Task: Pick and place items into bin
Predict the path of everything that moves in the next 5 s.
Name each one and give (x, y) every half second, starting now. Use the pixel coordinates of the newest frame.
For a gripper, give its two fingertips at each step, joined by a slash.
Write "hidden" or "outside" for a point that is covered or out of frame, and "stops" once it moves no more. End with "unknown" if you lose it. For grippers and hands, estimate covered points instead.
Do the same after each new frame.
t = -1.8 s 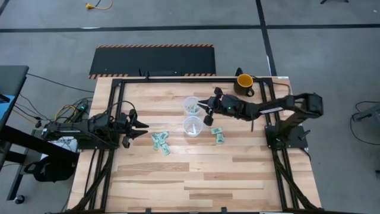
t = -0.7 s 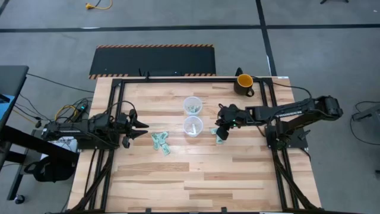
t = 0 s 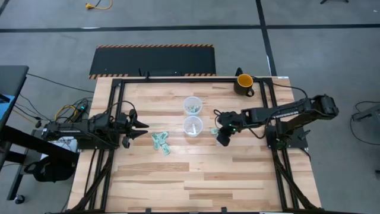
robot's right gripper: (218, 133)/(219, 131) (220, 134)/(221, 132) (220, 136)/(222, 132) (221, 136)/(224, 132) (219, 139)/(223, 133) (219, 140)/(222, 135) (220, 139)/(221, 136) (220, 139)/(221, 137) (219, 138)/(220, 136) (209, 124)/(210, 122) (193, 113)/(194, 111)

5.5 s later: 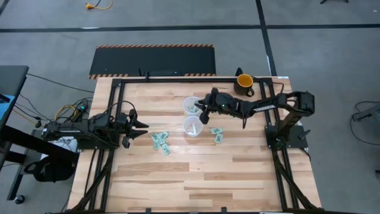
robot's right gripper: (194, 104)/(195, 102) (194, 103)/(195, 101) (193, 104)/(196, 99) (198, 106)/(201, 100) (212, 118)/(214, 113) (215, 136)/(216, 130) (215, 141)/(217, 134) (215, 141)/(217, 135) (216, 139)/(217, 137) (216, 140)/(217, 137) (216, 140)/(218, 132)

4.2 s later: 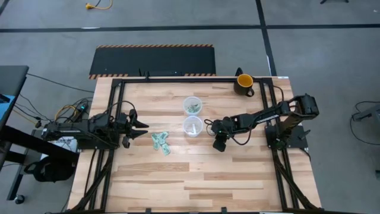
robot's right gripper: (216, 139)/(217, 137) (215, 141)/(217, 136) (216, 139)/(218, 132) (217, 137)/(218, 134) (215, 140)/(215, 139) (207, 128)/(207, 128) (206, 108)/(206, 108) (198, 102)/(198, 102) (194, 103)/(194, 102) (193, 101)/(194, 100) (192, 97)/(192, 96)

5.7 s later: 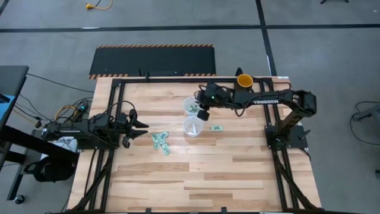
robot's right gripper: (195, 101)/(196, 99) (217, 114)/(217, 111) (215, 127)/(215, 125) (214, 128)/(213, 124) (218, 134)/(217, 128) (216, 132)/(216, 128) (217, 130)/(217, 130) (217, 130)/(217, 130) (217, 134)/(217, 130) (217, 133)/(217, 125) (218, 133)/(218, 126)

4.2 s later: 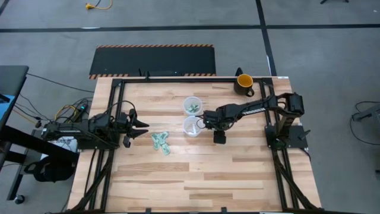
robot's right gripper: (217, 134)/(217, 127) (217, 133)/(217, 125) (218, 132)/(218, 127) (218, 131)/(218, 130) (214, 116)/(214, 116) (212, 105)/(212, 105) (213, 99)/(213, 99) (200, 95)/(200, 95) (194, 103)/(194, 103) stops

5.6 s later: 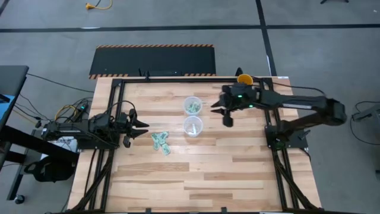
robot's right gripper: (211, 111)/(211, 108) (228, 125)/(227, 122) (232, 128)/(231, 124) (234, 125)/(234, 121) (237, 136)/(236, 132) (235, 122)/(235, 119) (237, 134)/(235, 130) stops

